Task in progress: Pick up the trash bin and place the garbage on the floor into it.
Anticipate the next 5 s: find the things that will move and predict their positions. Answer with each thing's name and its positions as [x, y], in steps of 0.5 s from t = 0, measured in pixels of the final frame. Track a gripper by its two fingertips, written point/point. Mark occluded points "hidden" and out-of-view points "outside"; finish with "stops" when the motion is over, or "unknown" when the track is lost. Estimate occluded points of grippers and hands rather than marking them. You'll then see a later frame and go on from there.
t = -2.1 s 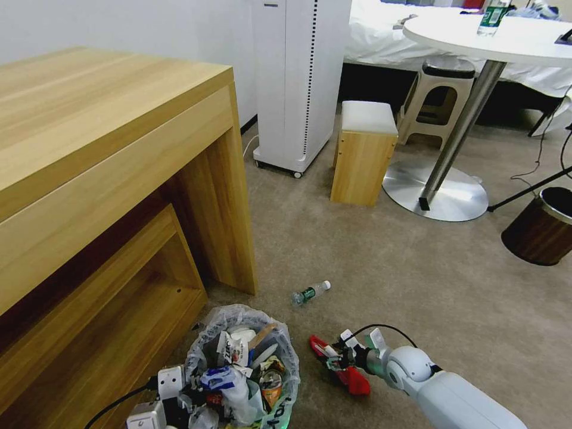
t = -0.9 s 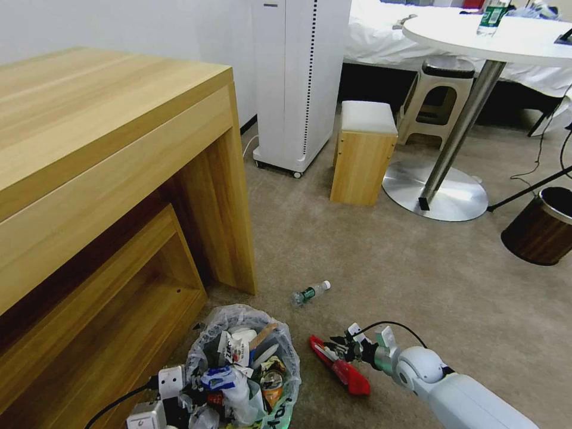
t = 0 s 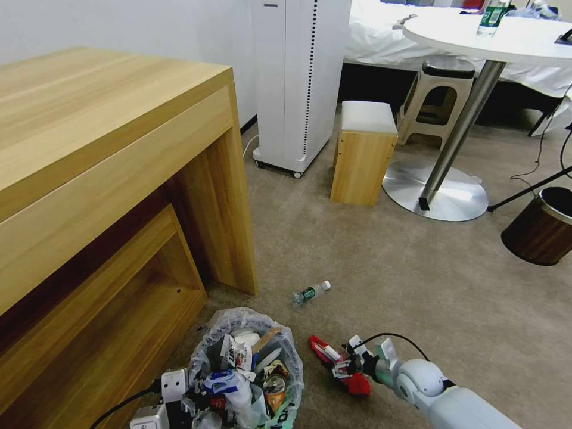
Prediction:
trash bin with plastic liner: [247, 376] [248, 378] [248, 378] [248, 378] [250, 378] [251, 378] [251, 378] [251, 378] [253, 370] [254, 362] [256, 359]
red plastic packet: [341, 366] [341, 366] [341, 366] [341, 366] [341, 366] [340, 338] [338, 311] [336, 284] [303, 304] [271, 325] [245, 341]
robot's left gripper: [199, 368]/[199, 368] [200, 370]/[200, 370] [201, 370]/[201, 370] [201, 370]/[201, 370] [203, 371]/[203, 371] [204, 372]/[204, 372] [203, 373]/[204, 373] [204, 370]/[204, 370] [209, 361]/[209, 361] [213, 347]/[213, 347] [211, 349]/[211, 349]
robot's right gripper: [345, 342]/[324, 359] [342, 352]/[321, 369] [341, 353]/[320, 370] [340, 357]/[322, 372] [341, 360]/[330, 369] [337, 364]/[337, 364] [342, 345]/[341, 345] [327, 277]/[327, 278] [263, 302]/[263, 303] [235, 335]/[235, 335] [246, 328]/[241, 339]

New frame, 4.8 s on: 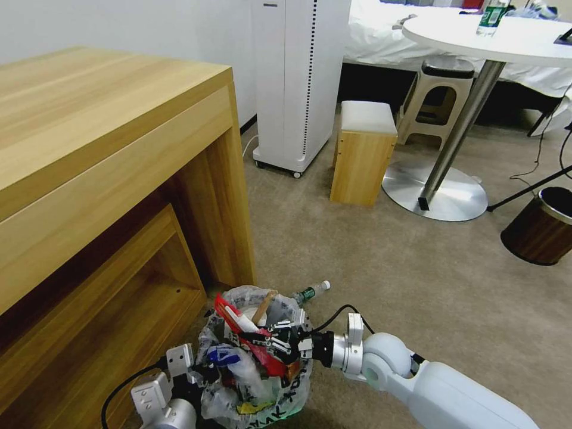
trash bin with plastic liner: [255, 357] [257, 361] [259, 366] [262, 368] [264, 364] [267, 361] [268, 366] [267, 370] [267, 370] [264, 366] [261, 365]
red plastic packet: [251, 337] [240, 347] [241, 352] [242, 356] [245, 353] [249, 350] [250, 354] [249, 358] [250, 358] [247, 356] [244, 355]
clear plastic bottle with green label: [311, 293] [311, 293] [311, 293] [311, 293] [311, 293] [311, 293] [312, 305] [313, 324] stops
robot's right gripper: [242, 333]/[241, 336] [254, 320]/[245, 343] [263, 303]/[249, 338] [285, 254]/[268, 282] [411, 163]/[374, 174] [533, 214]/[472, 211] [517, 214]/[457, 214] [496, 217]/[441, 220] [448, 238]/[407, 246] [401, 248]/[385, 278] [349, 270]/[354, 303]

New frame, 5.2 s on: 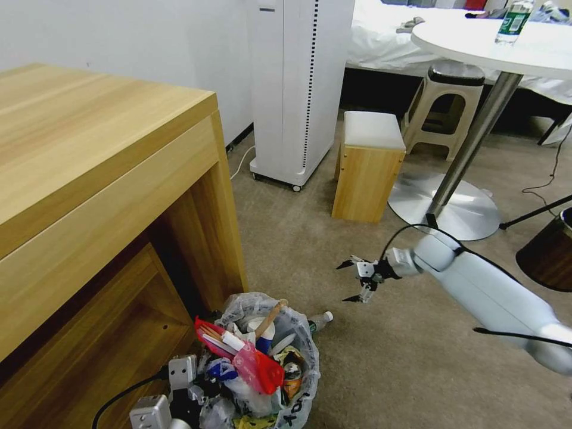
robot's right gripper: [339, 269]/[345, 301] [304, 279]/[316, 308] [297, 303]/[310, 331] [302, 317]/[313, 346] [301, 314]/[311, 343] [304, 313]/[311, 341] [304, 315]/[310, 344] [302, 318]/[307, 347] [302, 326]/[306, 355] [304, 327]/[308, 356] [302, 328]/[304, 345]

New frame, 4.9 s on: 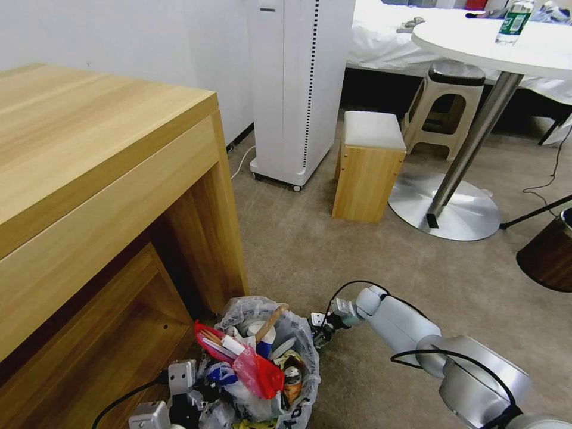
trash bin with plastic liner: [260, 368] [260, 368] [259, 368] [258, 366] [254, 365] [252, 368] [250, 369] [248, 367] [247, 361] [247, 363] [253, 369]
red plastic packet: [241, 359] [242, 359] [241, 359] [240, 357] [237, 356] [236, 359] [233, 360] [231, 359] [228, 353] [228, 352] [234, 358]
clear plastic bottle with green label: [315, 332] [316, 329] [332, 307] [334, 284] [293, 260] [240, 297] [202, 340] [200, 355] [210, 353] [227, 353] [243, 372]
robot's left gripper: [213, 357]/[213, 357] [213, 357]/[213, 357] [213, 357]/[213, 357] [212, 354]/[212, 354] [208, 354]/[208, 354] [208, 358]/[208, 358] [203, 359]/[204, 359] [202, 357]/[202, 357] [200, 351]/[200, 351] [200, 351]/[200, 351] [207, 360]/[207, 360]
robot's right gripper: [302, 328]/[304, 347] [302, 332]/[303, 337] [319, 311]/[319, 314] [322, 285]/[322, 289] [282, 257]/[282, 261] [220, 290]/[220, 295] [177, 349]/[177, 355] [181, 362]/[181, 371] [188, 329]/[188, 368] [198, 273]/[196, 321] [221, 243]/[218, 293]

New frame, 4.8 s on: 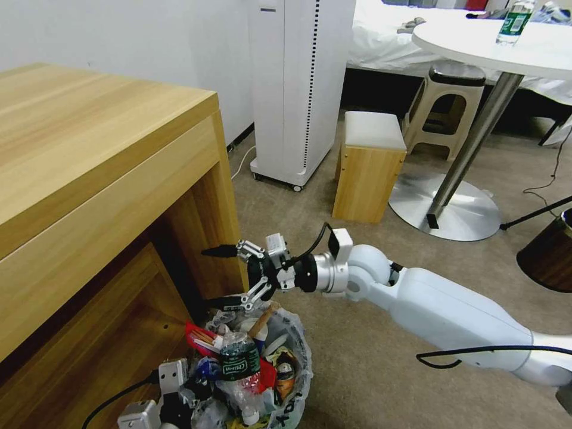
trash bin with plastic liner: [251, 367] [256, 371] [260, 368] [263, 365] [268, 365] [272, 362] [270, 354] [271, 359] [269, 360] [266, 361] [264, 362]
red plastic packet: [232, 357] [238, 361] [241, 358] [244, 356] [250, 355] [254, 352] [253, 343] [255, 346] [253, 346] [250, 346] [248, 345]
clear plastic bottle with green label: [241, 371] [246, 374] [249, 372] [252, 370] [257, 370] [261, 366] [260, 355] [262, 357] [261, 355] stops
robot's left gripper: [205, 356]/[205, 356] [211, 361]/[211, 361] [212, 361]/[213, 361] [218, 354]/[218, 354] [222, 355]/[222, 355] [230, 351]/[230, 351] [228, 338]/[228, 338] [232, 341]/[232, 341] [228, 344]/[228, 344] [228, 353]/[228, 353] [222, 355]/[238, 354]
robot's right gripper: [207, 254]/[205, 304] [259, 245]/[251, 290] [306, 212]/[286, 256] [326, 197]/[302, 238] [363, 193]/[334, 232] [361, 219]/[332, 257] [361, 225]/[333, 263] [389, 212]/[353, 248] [482, 207]/[422, 222] [508, 224]/[446, 229] [496, 228]/[438, 233]

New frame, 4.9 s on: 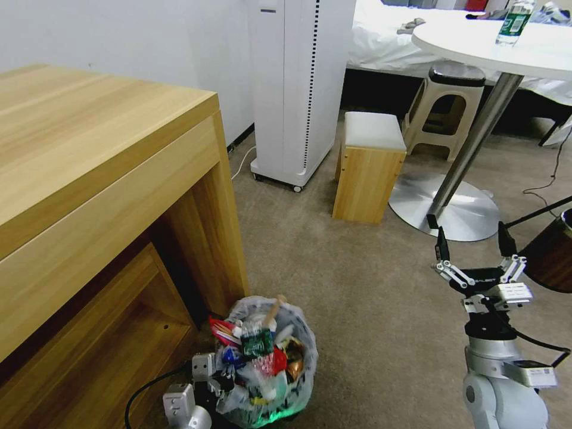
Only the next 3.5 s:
red plastic packet: [248, 346] [245, 342] [242, 339] [240, 341] [238, 343] stops
clear plastic bottle with green label: [259, 350] [272, 349] [281, 349] stops
robot's left gripper: [223, 355]/[234, 354] [209, 352]/[242, 348] [200, 354]/[240, 349] [187, 356]/[229, 352] [158, 341]/[206, 336] [141, 309]/[194, 301] [119, 297]/[176, 285] [121, 292]/[179, 280]
robot's right gripper: [500, 225]/[441, 230] [481, 234]/[426, 239] [476, 234]/[423, 240] [484, 228]/[429, 235] [497, 229]/[439, 234] [514, 236]/[452, 238] [515, 246]/[452, 247] [521, 250]/[455, 250]

